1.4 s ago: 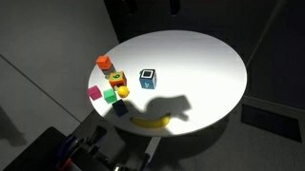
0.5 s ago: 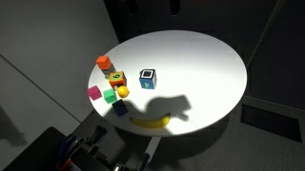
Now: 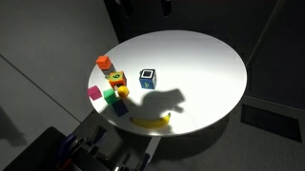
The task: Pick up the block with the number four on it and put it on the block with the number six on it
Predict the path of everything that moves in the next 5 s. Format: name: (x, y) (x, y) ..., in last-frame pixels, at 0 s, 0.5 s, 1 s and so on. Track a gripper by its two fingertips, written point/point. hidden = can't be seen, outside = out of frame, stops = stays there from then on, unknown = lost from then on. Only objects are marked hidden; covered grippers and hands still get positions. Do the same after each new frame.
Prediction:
gripper: (167, 15)/(132, 16) (158, 20)/(130, 20) (157, 28)/(133, 27) (156, 39)/(135, 38) (156, 48)/(138, 47) (153, 58)/(136, 56) (153, 58)/(136, 56) (152, 60)/(135, 58) (150, 69)/(134, 66) (149, 71)/(135, 68) (152, 71)/(138, 68)

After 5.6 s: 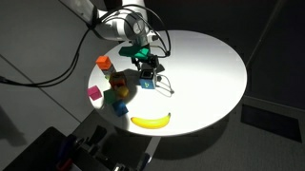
blue and black block with number four: (148, 79) (147, 79) (147, 80) (144, 77) (140, 71) (137, 66) (132, 65) (127, 66) (122, 69) (118, 70) (116, 70)
gripper: (154, 73)/(140, 70) (154, 76)/(141, 73) (151, 80)/(141, 78) (147, 77)/(142, 77) (143, 68)/(139, 68) (137, 64)/(134, 64) (133, 62)/(129, 63) (127, 65)/(124, 66) (123, 68)/(119, 69) (118, 69)/(115, 70) (117, 69)/(113, 69)

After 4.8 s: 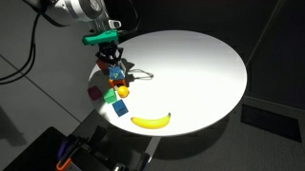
gripper: (118, 69)/(114, 69) (115, 69)/(112, 69) (114, 70)/(111, 70) (115, 71)/(112, 72) (119, 70)/(107, 72) (121, 68)/(105, 71) (121, 67)/(105, 70) (118, 65)/(102, 67) (117, 61)/(100, 63) (116, 60)/(100, 60) (118, 63)/(103, 62)

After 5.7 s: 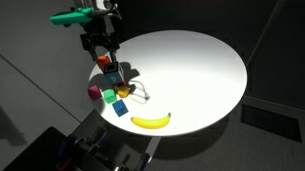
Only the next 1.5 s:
gripper: (114, 62)/(97, 61) (109, 54)/(91, 54) (106, 47)/(88, 47) (105, 44)/(86, 44)

